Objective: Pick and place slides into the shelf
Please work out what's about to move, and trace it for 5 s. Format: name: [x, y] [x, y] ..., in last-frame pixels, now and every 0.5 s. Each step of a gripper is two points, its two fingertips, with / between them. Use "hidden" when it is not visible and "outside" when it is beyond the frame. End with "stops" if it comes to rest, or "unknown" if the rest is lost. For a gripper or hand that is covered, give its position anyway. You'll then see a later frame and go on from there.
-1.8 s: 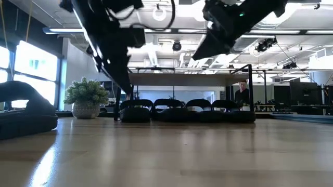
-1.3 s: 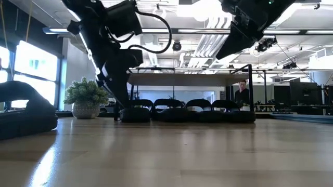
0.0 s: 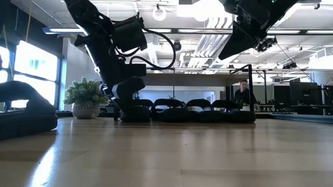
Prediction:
robot's left gripper: [134, 113]/[134, 113] [143, 116]/[143, 116] [143, 79]/[143, 79] outside outside outside outside outside outside outside outside
robot's right gripper: [219, 58]/[219, 58] [219, 59]/[219, 59] [223, 62]/[223, 62] [233, 12]/[233, 12] outside outside outside outside outside [252, 13]/[252, 13] [252, 15]/[252, 15]

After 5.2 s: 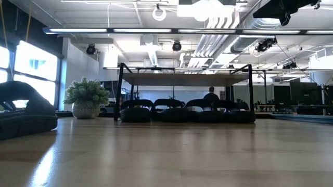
black slide sandal: [16, 111] [16, 111] [16, 111] [16, 111] [16, 111] [17, 103] [59, 58] [121, 5] hidden [175, 16] [171, 53]
robot's left gripper: outside outside [2, 57]/outside [17, 73]/outside [20, 96]/outside [27, 99]/[19, 110] [35, 76]/[35, 76] outside outside [174, 13]/[174, 13] [171, 54]/[171, 54]

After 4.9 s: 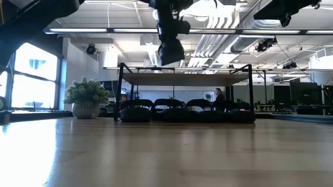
black slide sandal: [171, 52] [171, 58] [171, 64] [172, 65] stops
robot's left gripper: [171, 49]/[171, 49] [170, 64]/[170, 64] [171, 67]/[171, 68] [171, 66]/[172, 69] [169, 66]/[171, 70] [170, 59]/[172, 63] [170, 44]/[172, 46] outside outside outside outside

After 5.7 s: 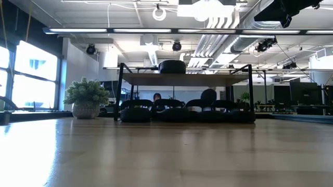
black slide sandal: hidden hidden hidden hidden hidden hidden hidden hidden hidden [143, 18] [148, 30]
robot's left gripper: outside outside outside outside outside outside outside outside outside outside [150, 22]/[150, 22]

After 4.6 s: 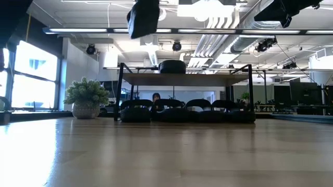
black slide sandal: [143, 18] [148, 35] [145, 60] [144, 63] stops
robot's left gripper: [144, 7]/[144, 7] [152, 26]/[152, 26] [150, 51]/[150, 51] [153, 57]/[153, 57] [153, 61]/[153, 61] [152, 60]/[152, 60] [152, 60]/[152, 60] [152, 59]/[152, 62] [151, 49]/[151, 55] [170, 41]/[172, 45] [175, 48]/[175, 52]

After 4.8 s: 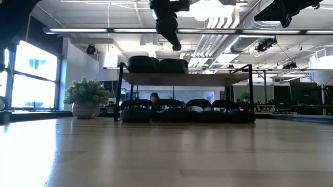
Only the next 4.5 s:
robot's left gripper: [176, 41]/[177, 44] [177, 55]/[176, 61] [174, 59]/[174, 65] [173, 62]/[173, 62] [167, 61]/[167, 62] [167, 61]/[167, 62] [168, 62]/[169, 64] [167, 61]/[169, 67] [167, 56]/[170, 61] [172, 50]/[177, 50]

